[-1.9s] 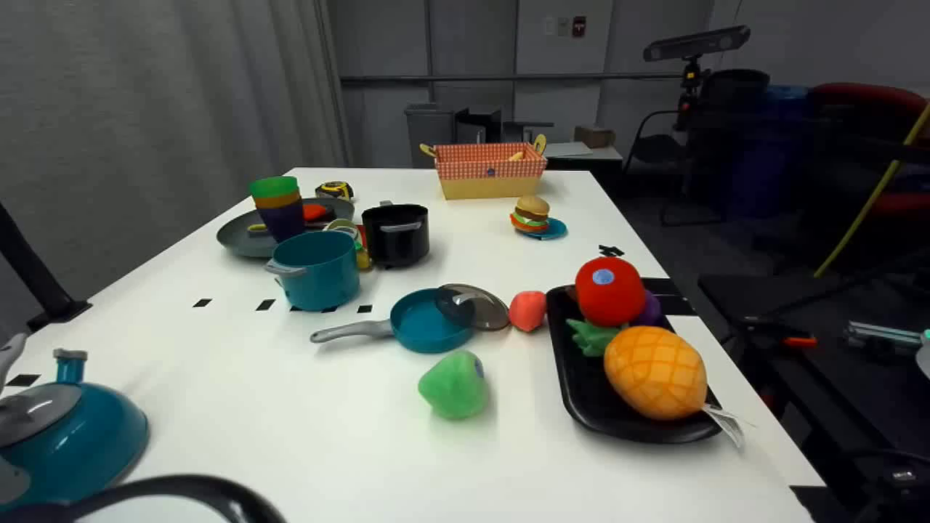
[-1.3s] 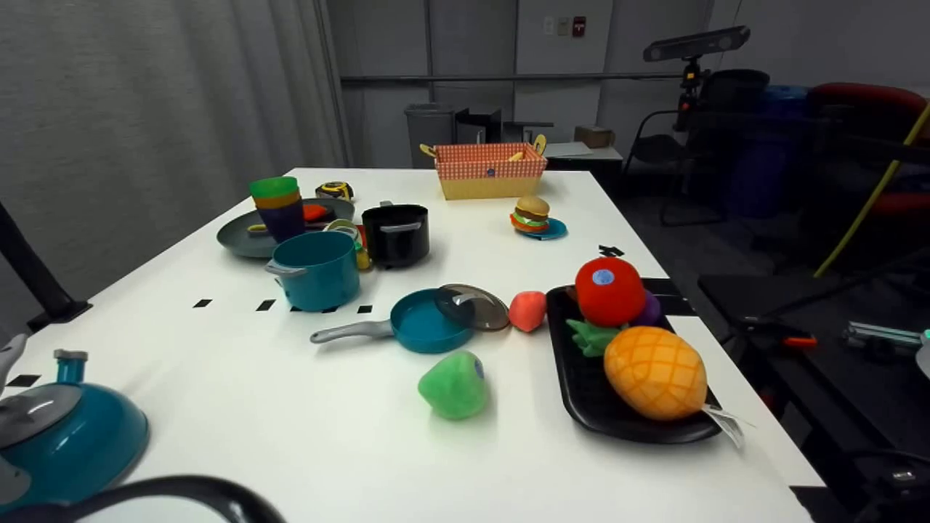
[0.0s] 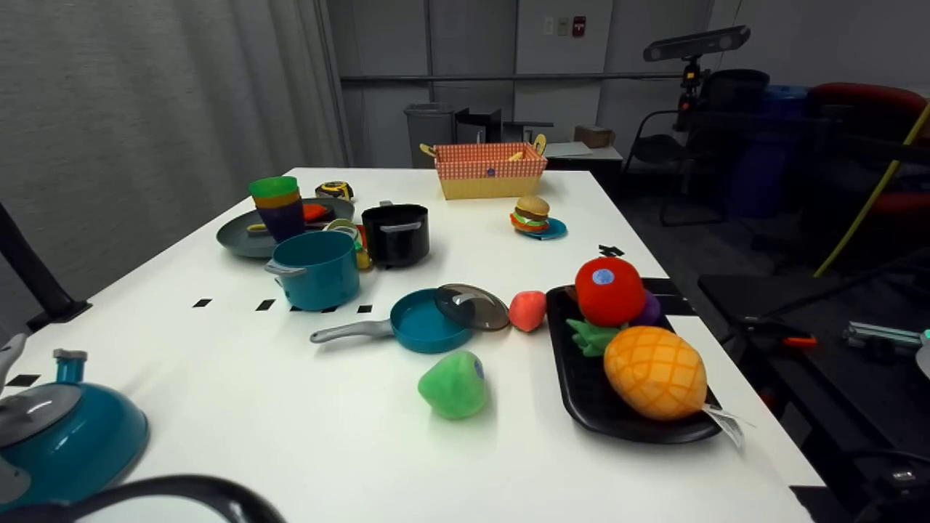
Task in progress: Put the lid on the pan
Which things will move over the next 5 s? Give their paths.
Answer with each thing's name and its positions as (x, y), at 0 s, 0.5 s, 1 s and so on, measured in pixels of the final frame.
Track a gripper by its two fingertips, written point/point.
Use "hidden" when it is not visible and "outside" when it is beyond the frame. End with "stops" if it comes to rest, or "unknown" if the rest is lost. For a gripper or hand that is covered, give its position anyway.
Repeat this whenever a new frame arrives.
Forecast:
gripper: outside (838, 66)/outside (747, 99)/(821, 132) (743, 102)/(816, 134) (681, 109)/(715, 140) (627, 140)/(647, 164) (615, 145)/(634, 167) (606, 152)/(624, 176) (570, 176)/(585, 204) (555, 194)/(571, 221) (555, 195)/(572, 223)

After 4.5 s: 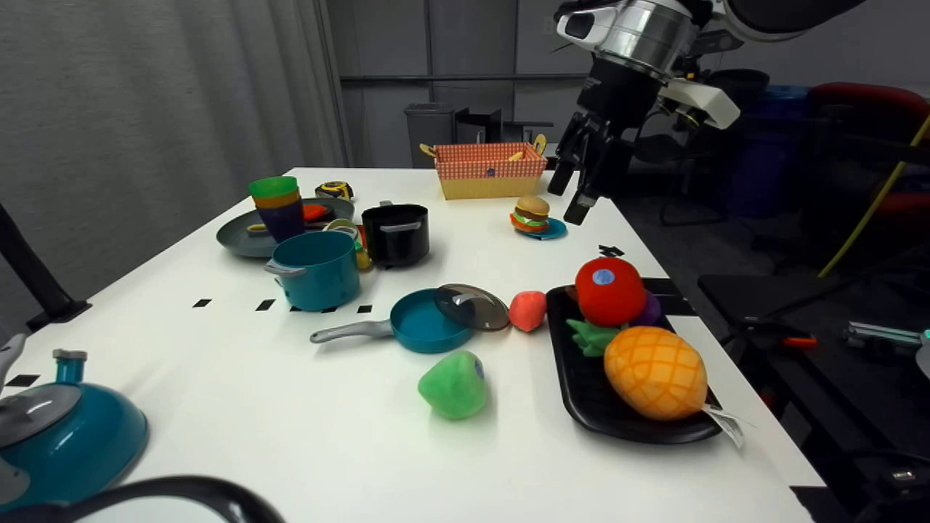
glass lid: (472, 307) (472, 307) (472, 307) (472, 307) (472, 307) (472, 307) (472, 307) (472, 307) (465, 308) (456, 309) (436, 294)
teal frying pan with grey handle: (411, 323) (411, 323) (411, 323) (411, 323) (411, 323) (411, 323) (411, 323) (411, 323) (403, 336) (395, 350) (395, 350)
gripper: (555, 194)/(571, 221) (555, 195)/(572, 222) (537, 215)/(549, 246) (490, 236)/(497, 272) (464, 257)/(472, 293) (464, 279)/(477, 316) (463, 281)/(476, 317) (458, 282)/(471, 319) (457, 294)/(464, 315) (458, 300)/(461, 307) (454, 287)/(455, 293)

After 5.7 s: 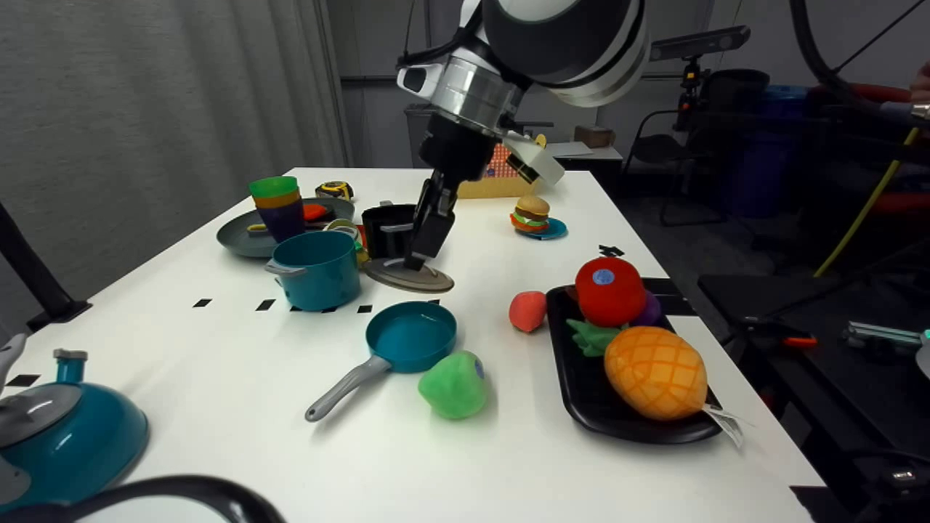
glass lid: (408, 275) (402, 282) (406, 286) (405, 291) (406, 307) (417, 319) (417, 316) (410, 307) (407, 311) (404, 316) (403, 320)
gripper: (412, 265)/(412, 271) (404, 274)/(405, 279) (408, 274)/(410, 281) (405, 277)/(409, 285) (403, 293)/(408, 301) (416, 306)/(422, 314) (415, 304)/(422, 312) (408, 296)/(414, 304) (405, 300)/(411, 309) (402, 306)/(408, 315) (400, 310)/(406, 319)

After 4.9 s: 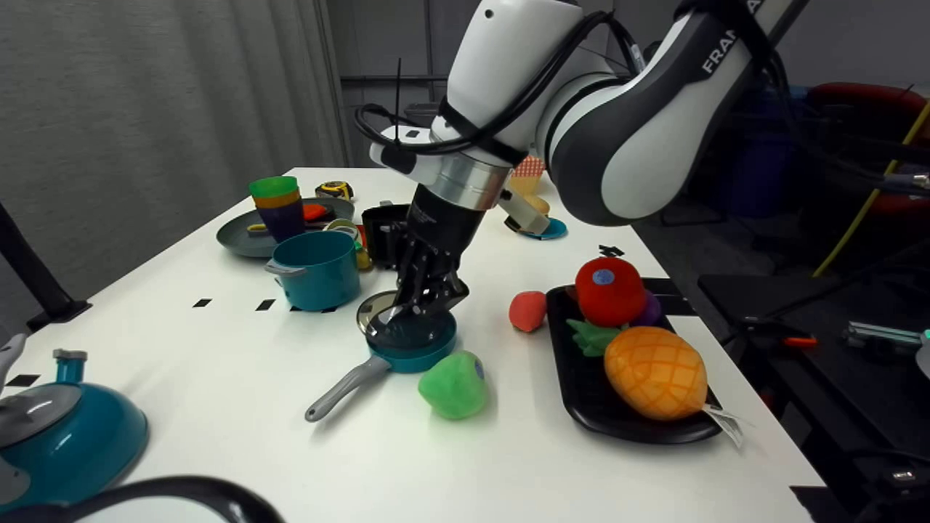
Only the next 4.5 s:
gripper: (400, 309)/(406, 318) (401, 312)/(408, 321) (407, 315)/(413, 324) (406, 312)/(420, 332) (395, 293)/(429, 340) (374, 269)/(406, 322) (375, 234)/(392, 284) (394, 203)/(393, 244) (414, 188)/(406, 223) (428, 184)/(420, 217)

